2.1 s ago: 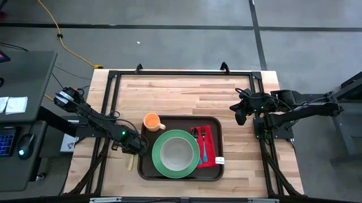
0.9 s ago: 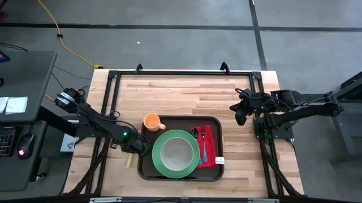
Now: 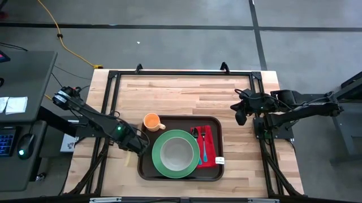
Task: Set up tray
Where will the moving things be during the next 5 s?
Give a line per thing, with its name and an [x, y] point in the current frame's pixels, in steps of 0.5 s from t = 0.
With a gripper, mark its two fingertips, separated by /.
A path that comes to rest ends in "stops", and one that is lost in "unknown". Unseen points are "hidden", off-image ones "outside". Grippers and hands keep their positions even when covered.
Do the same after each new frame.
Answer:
knife with cream handle: [132, 147] [138, 146] [145, 144] [152, 146] [161, 143] [171, 140] [180, 138] [185, 138] [190, 138] [192, 134] [193, 130]
robot's left gripper: [130, 148]/[132, 149] [136, 148]/[138, 148] [143, 146]/[146, 147] [150, 149]/[153, 149] [162, 147]/[164, 147] [174, 140]/[176, 141] [178, 140]/[180, 140] [182, 139]/[184, 139] [190, 140]/[192, 140] [191, 136]/[194, 137] [192, 133]/[194, 133]
robot's right gripper: [231, 107]/[231, 107] [231, 107]/[231, 107] [231, 107]/[231, 107] [231, 108]/[231, 108] [231, 110]/[231, 110] [234, 109]/[234, 109] [236, 102]/[236, 102] [248, 97]/[248, 97] [246, 105]/[246, 105] [241, 111]/[241, 111] [232, 121]/[232, 121]

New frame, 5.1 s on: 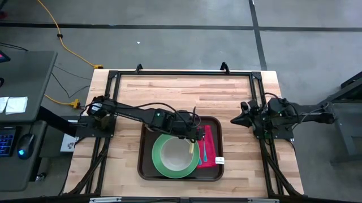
knife with cream handle: [193, 130] [194, 127] [196, 123] [198, 120] [198, 120] [198, 119] [198, 118] [198, 116] stops
robot's left gripper: [192, 133]/[194, 133] [193, 131]/[195, 131] [195, 125]/[197, 126] [197, 123]/[199, 123] [197, 123]/[199, 123] [197, 122]/[200, 123] [197, 121]/[199, 122] [197, 118]/[199, 119] [197, 119]/[199, 119] [197, 118]/[199, 119] [200, 120]/[202, 121]
robot's right gripper: [231, 122]/[231, 122] [225, 126]/[225, 126] [220, 128]/[220, 128] [213, 130]/[213, 130] [209, 131]/[209, 131] [205, 130]/[205, 129] [204, 126]/[203, 123] [203, 127]/[202, 122] [195, 131]/[194, 125] [194, 127]/[194, 122] [194, 125]/[194, 122]

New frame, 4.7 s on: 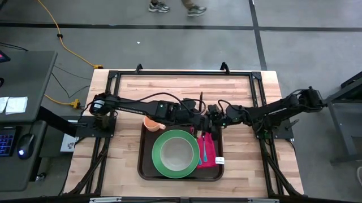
knife with cream handle: [200, 114] [201, 117] [200, 117] [200, 118] [200, 118] [201, 115] [202, 114] [205, 118] [207, 122] [210, 125] [211, 126]
robot's left gripper: [199, 118]/[201, 118] [200, 121]/[202, 121] [200, 121]/[202, 121] [200, 121]/[203, 122] [199, 121]/[204, 122] [195, 121]/[204, 124] [191, 121]/[200, 126] [174, 129]/[184, 133] [155, 126]/[166, 131] [155, 116]/[165, 123] [156, 108]/[166, 115]
robot's right gripper: [194, 126]/[194, 121] [194, 125]/[194, 123] [194, 125]/[194, 125] [194, 125]/[194, 125] [194, 125]/[194, 124] [195, 122]/[195, 122] [196, 120]/[196, 119] [200, 125]/[200, 125] [203, 131]/[203, 130] [205, 133]/[205, 133] [206, 134]/[206, 133]

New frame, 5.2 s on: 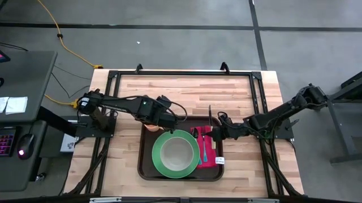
knife with cream handle: [212, 127] [211, 128] [208, 133] [207, 136] [208, 139] [208, 142] [209, 144] [212, 141] [215, 138] stops
robot's left gripper: [157, 106]/[166, 114] [156, 101]/[164, 110] [140, 100]/[149, 109] [140, 102]/[147, 111] [136, 105]/[142, 113] [134, 105]/[141, 113] [133, 105]/[140, 113] [133, 105]/[139, 114] [133, 107]/[139, 115] [132, 107]/[139, 115] [129, 104]/[135, 112]
robot's right gripper: [206, 134]/[206, 134] [205, 135]/[205, 135] [202, 141]/[202, 141] [201, 144]/[201, 144] [203, 147]/[203, 147] [204, 149]/[205, 149] [206, 149]/[206, 149] [210, 144]/[211, 144] [215, 142]/[216, 142] stops

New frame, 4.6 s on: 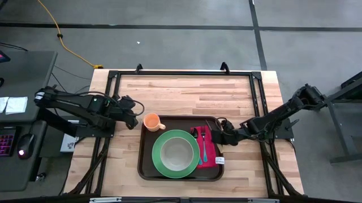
knife with cream handle: [214, 136] [213, 138] [212, 140] [210, 142] [210, 142] [210, 143] [209, 145] stops
robot's left gripper: [132, 106]/[138, 115] [128, 104]/[134, 112] [128, 103]/[133, 112] [127, 105]/[133, 113] [127, 105]/[133, 114] [127, 105]/[133, 114] [127, 105]/[133, 114] [127, 105]/[133, 114] [129, 105]/[133, 115] [127, 104]/[131, 114] [126, 105]/[130, 114]
robot's right gripper: [211, 141]/[211, 142] [213, 142]/[213, 142] [209, 145]/[209, 145] [209, 147]/[209, 147] [209, 147]/[210, 147] [210, 148]/[211, 148] [210, 149]/[211, 149] [211, 149]/[213, 150] [210, 149]/[211, 150] [213, 129]/[214, 129] [226, 116]/[227, 115]

